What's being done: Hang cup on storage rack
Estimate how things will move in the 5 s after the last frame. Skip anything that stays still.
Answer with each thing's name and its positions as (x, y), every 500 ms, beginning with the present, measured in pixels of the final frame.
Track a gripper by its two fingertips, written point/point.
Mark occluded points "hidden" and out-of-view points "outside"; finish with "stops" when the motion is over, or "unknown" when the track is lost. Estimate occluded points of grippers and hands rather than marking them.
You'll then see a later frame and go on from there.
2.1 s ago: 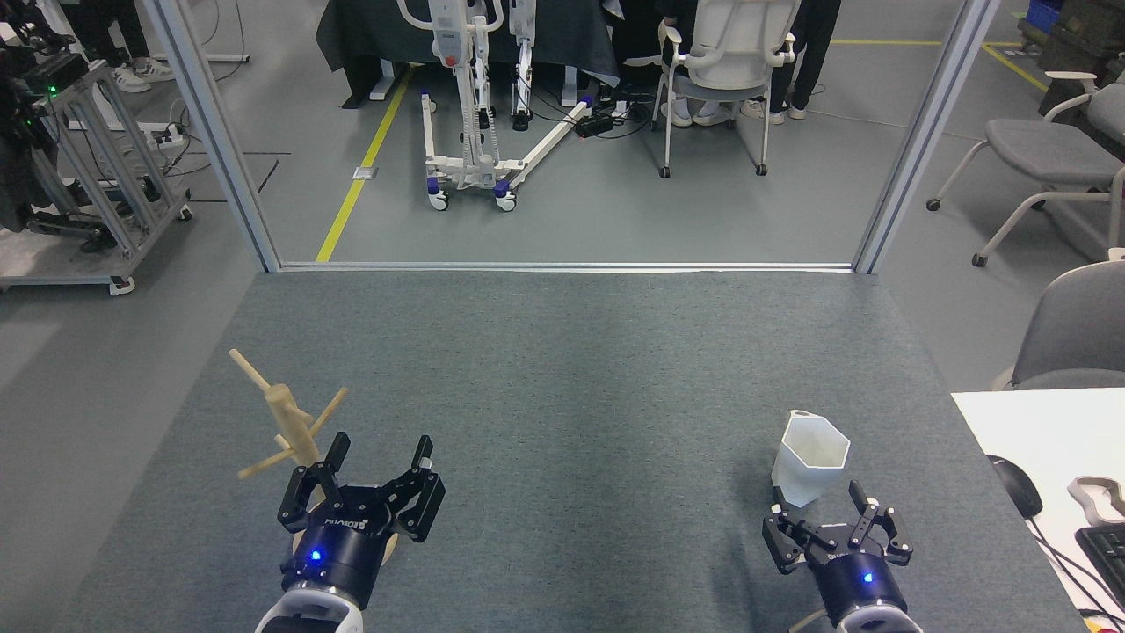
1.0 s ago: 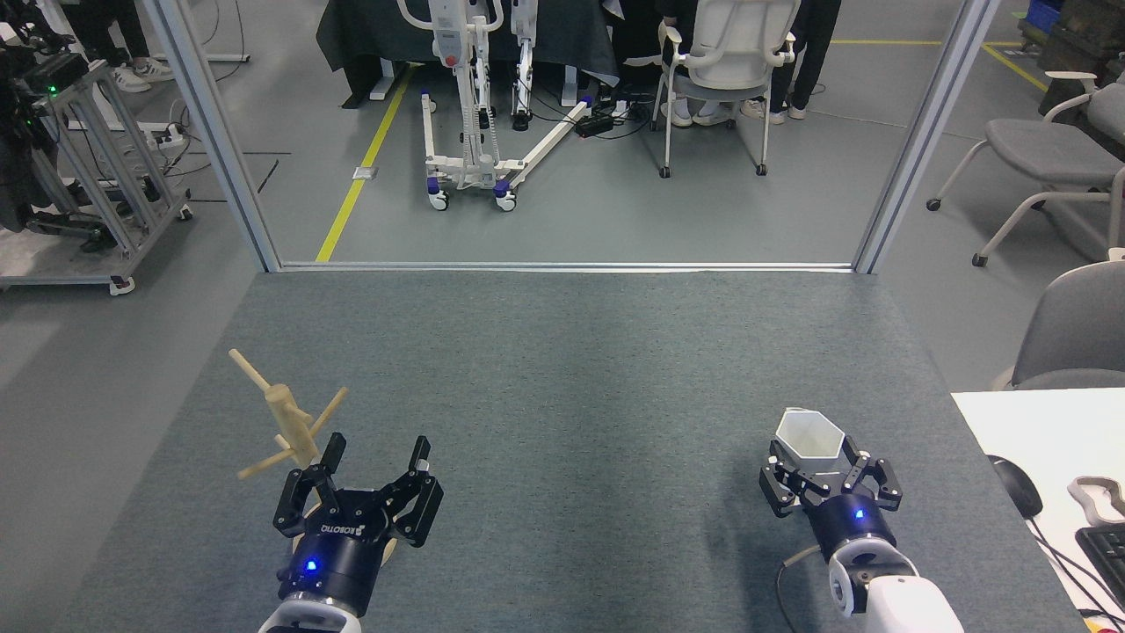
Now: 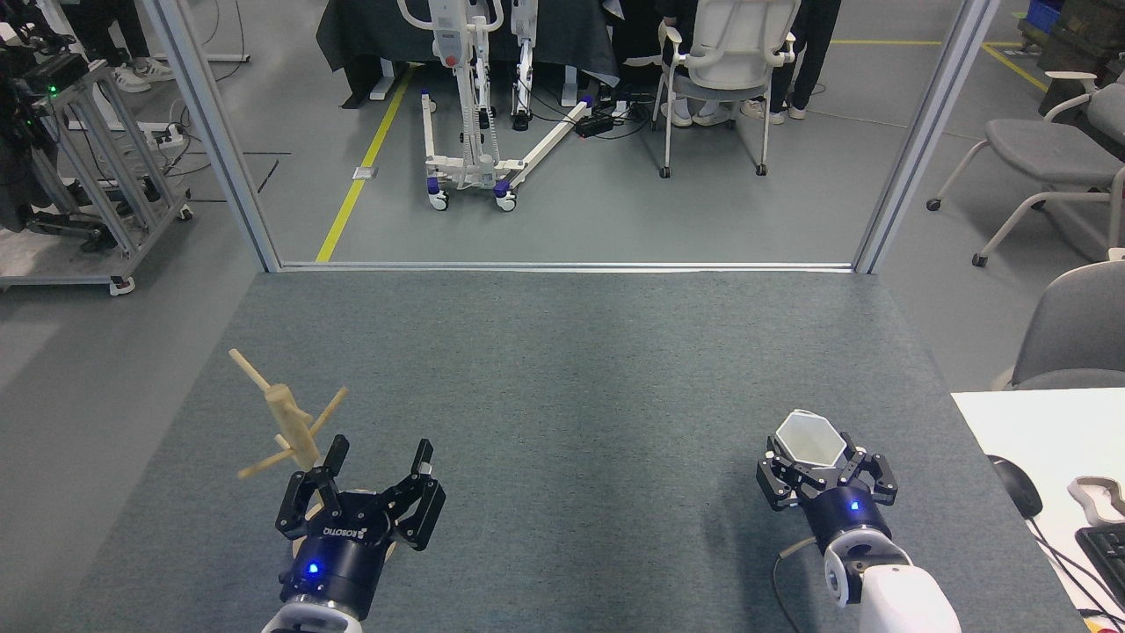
white hexagonal cup: (805, 452) (800, 443) (775, 389) (730, 298) (679, 286) (648, 317) (642, 291) (640, 282) (637, 283) (627, 287) (624, 289)
robot's left gripper: (346, 439)/(422, 442) (346, 439)/(422, 442) (346, 438)/(422, 442) (372, 437)/(446, 451) (439, 458)/(507, 485) (508, 446)/(585, 446) (553, 460)/(632, 464) (547, 403)/(628, 406) (554, 368)/(636, 372) (564, 350)/(643, 358) (564, 323)/(643, 332)
robot's right gripper: (840, 437)/(777, 441) (803, 434)/(803, 434) (772, 366)/(772, 366) (716, 249)/(716, 249) (682, 257)/(682, 257) (650, 318)/(650, 318) (647, 265)/(647, 265) (645, 253)/(645, 253) (642, 258)/(642, 258) (631, 260)/(631, 260) (631, 265)/(631, 265)

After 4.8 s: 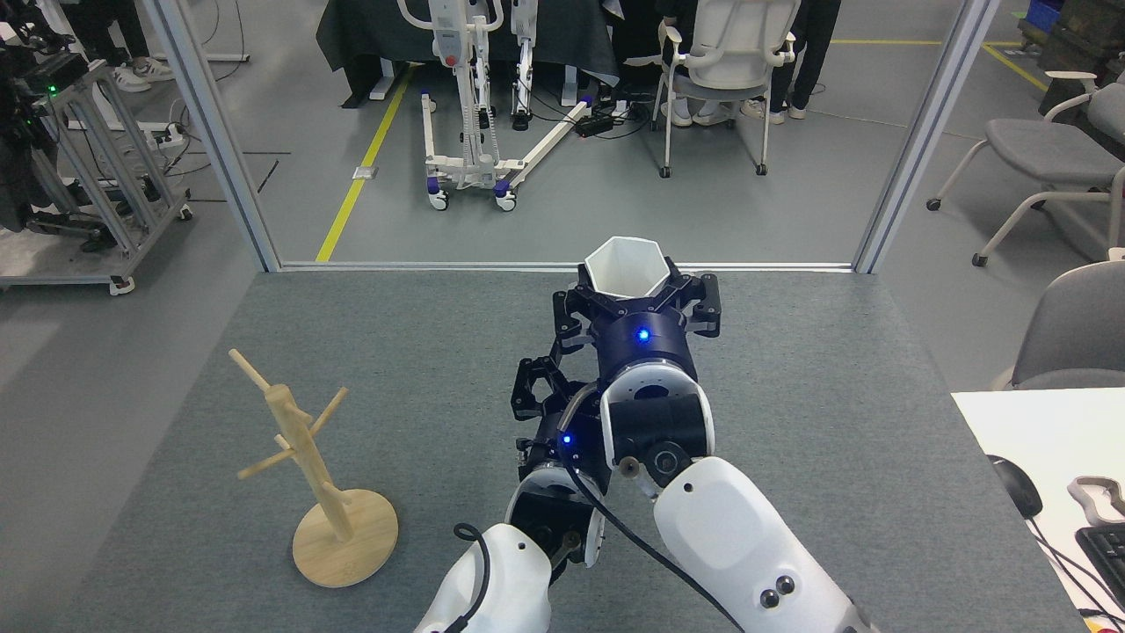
white hexagonal cup: (624, 288) (624, 289) (617, 292) (603, 299) (601, 301) (599, 302) (597, 302) stops
robot's left gripper: (564, 335)/(643, 344) (564, 313)/(643, 322) (572, 321)/(651, 332) (571, 321)/(648, 333) (575, 289)/(641, 299) (596, 282)/(621, 286) stops
robot's right gripper: (631, 263)/(631, 263) (631, 268)/(631, 268) (627, 271)/(627, 271) (608, 279)/(608, 279) (608, 287)/(608, 287) (599, 288)/(599, 288) (597, 290)/(597, 290) (596, 288)/(596, 288) (636, 294)/(552, 299) stops

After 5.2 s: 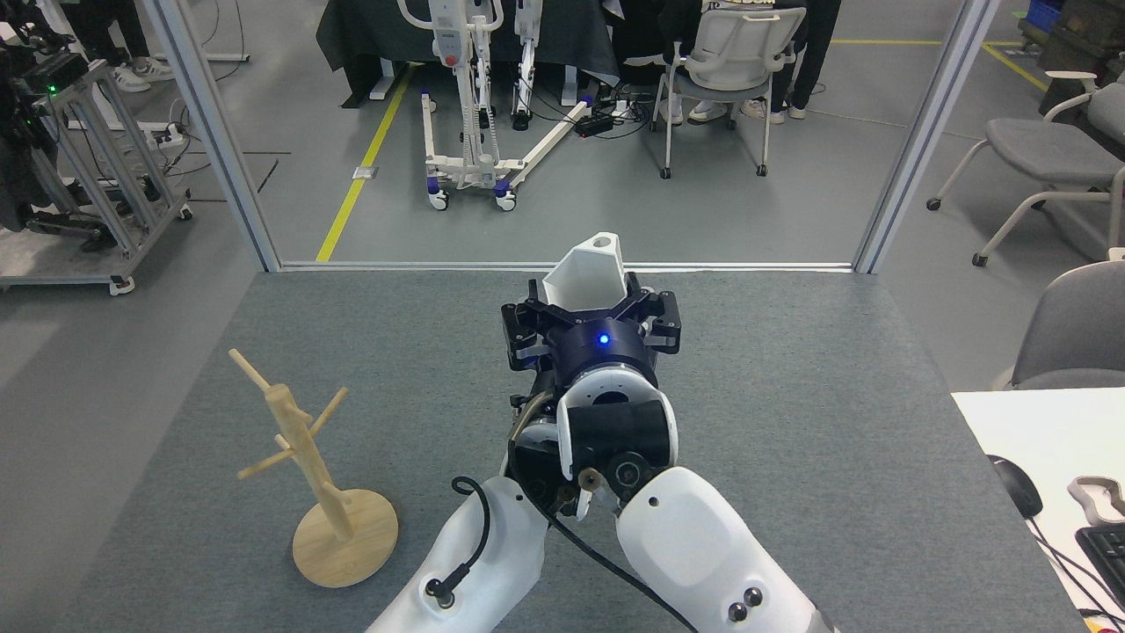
white hexagonal cup: (587, 301) (589, 304) (608, 313) (608, 350) (531, 427) (372, 508) (261, 547) (219, 556) (214, 542) (211, 527) (224, 515)
robot's left gripper: (599, 287)/(615, 290) (607, 291)/(622, 294) (629, 296)/(644, 300) (628, 329)/(639, 332) (555, 428)/(560, 430) (391, 483)/(396, 483) (246, 524)/(253, 523) (210, 528)/(218, 527) (205, 515)/(213, 514) (203, 501)/(210, 499) (217, 488)/(225, 487)
robot's right gripper: (628, 284)/(541, 290) (627, 273)/(539, 278) (630, 244)/(537, 249) (745, 188)/(650, 183) (882, 293)/(801, 289) (856, 452)/(781, 448) (845, 461)/(769, 460) (846, 455)/(770, 454) (847, 455)/(771, 455) (848, 454)/(771, 454) (847, 446)/(771, 446)

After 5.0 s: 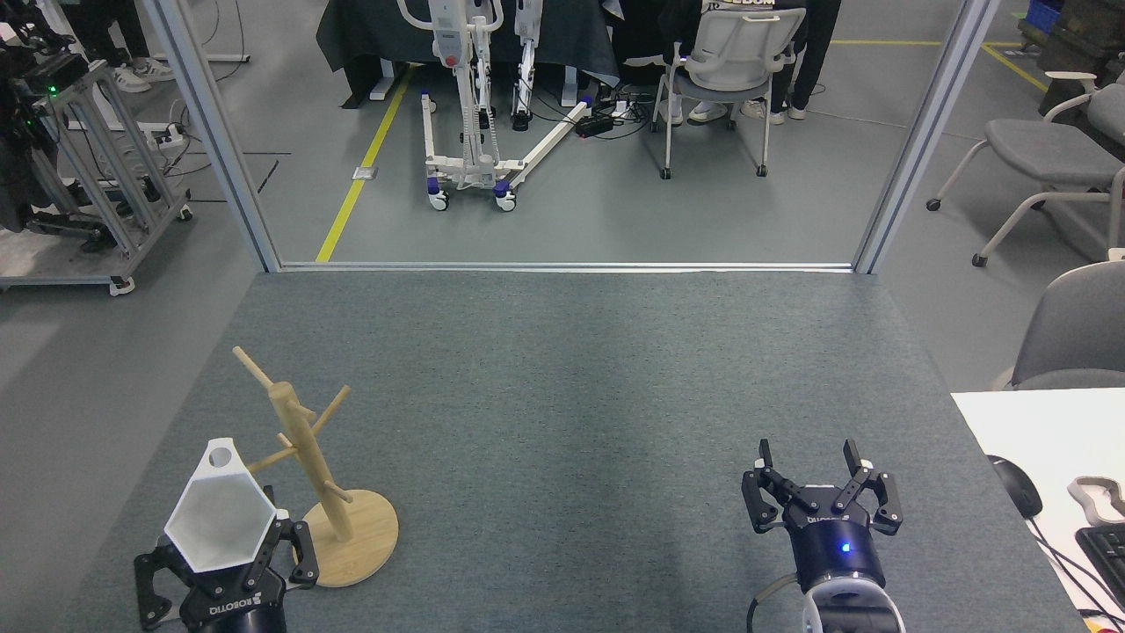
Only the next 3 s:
white hexagonal cup: (223, 515) (256, 517) (270, 506) (282, 506) stops
robot's left gripper: (216, 488)/(224, 487) (251, 489)/(259, 488) (216, 510)/(311, 494) (265, 548)/(350, 539) (407, 542)/(483, 554) (476, 457)/(555, 480) (456, 442)/(534, 455)
robot's right gripper: (847, 446)/(771, 446) (848, 444)/(771, 444) (847, 435)/(770, 435) (848, 419)/(770, 418) (909, 457)/(822, 448) (927, 467)/(842, 452) (935, 466)/(850, 451)

